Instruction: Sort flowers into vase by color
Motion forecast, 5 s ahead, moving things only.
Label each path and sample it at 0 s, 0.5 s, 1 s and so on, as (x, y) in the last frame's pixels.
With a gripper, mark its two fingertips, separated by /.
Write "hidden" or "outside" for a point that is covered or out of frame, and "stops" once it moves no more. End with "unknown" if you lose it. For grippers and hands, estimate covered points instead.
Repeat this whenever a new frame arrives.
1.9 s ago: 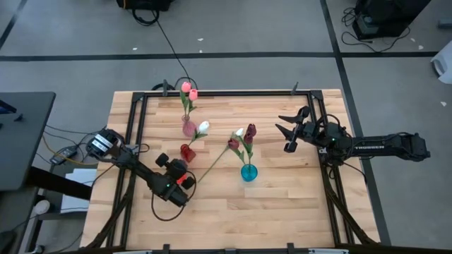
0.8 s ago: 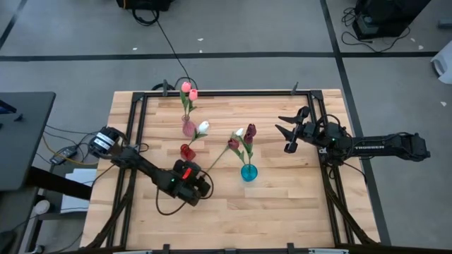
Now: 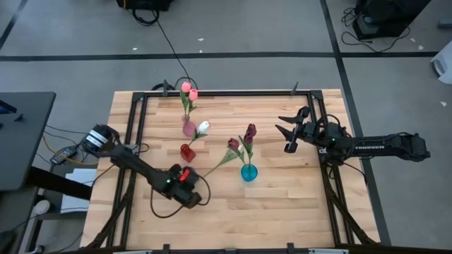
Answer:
white tulip with green stem: (215, 167) (209, 179) (203, 189) (204, 191) (204, 193) (204, 193) (204, 193) (205, 191) (201, 181) (185, 165) (167, 152)
robot's left gripper: (194, 185)/(195, 185) (177, 206)/(177, 206) (180, 199)/(182, 204) (203, 182)/(206, 185) (205, 184)/(207, 188) (204, 187)/(206, 190) (208, 186)/(210, 190) (208, 188)/(208, 188) (206, 182)/(206, 182) (192, 161)/(192, 161) (168, 153)/(168, 153)

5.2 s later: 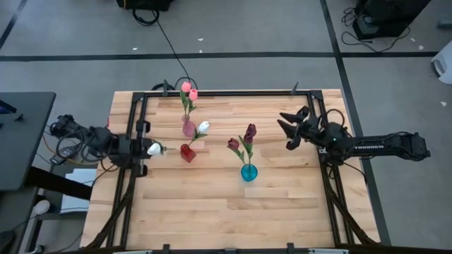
white tulip with green stem: (160, 149) (168, 144) (175, 139) (180, 137) (181, 140) (183, 142) stops
robot's left gripper: (165, 149)/(165, 149) (174, 147)/(174, 147) (177, 142)/(177, 142) (180, 140)/(180, 140) (182, 140)/(183, 146) (180, 142)/(181, 150) (174, 140)/(175, 148) (174, 140)/(175, 148) (174, 136)/(175, 144) stops
robot's right gripper: (277, 120)/(280, 114) (275, 121)/(277, 115) (272, 122)/(274, 116) (271, 122)/(274, 116) (273, 120)/(275, 114) (276, 120)/(279, 114) (283, 121)/(285, 115) (293, 119)/(296, 113) (293, 119)/(296, 113) (286, 124)/(288, 118) (286, 123)/(289, 118)

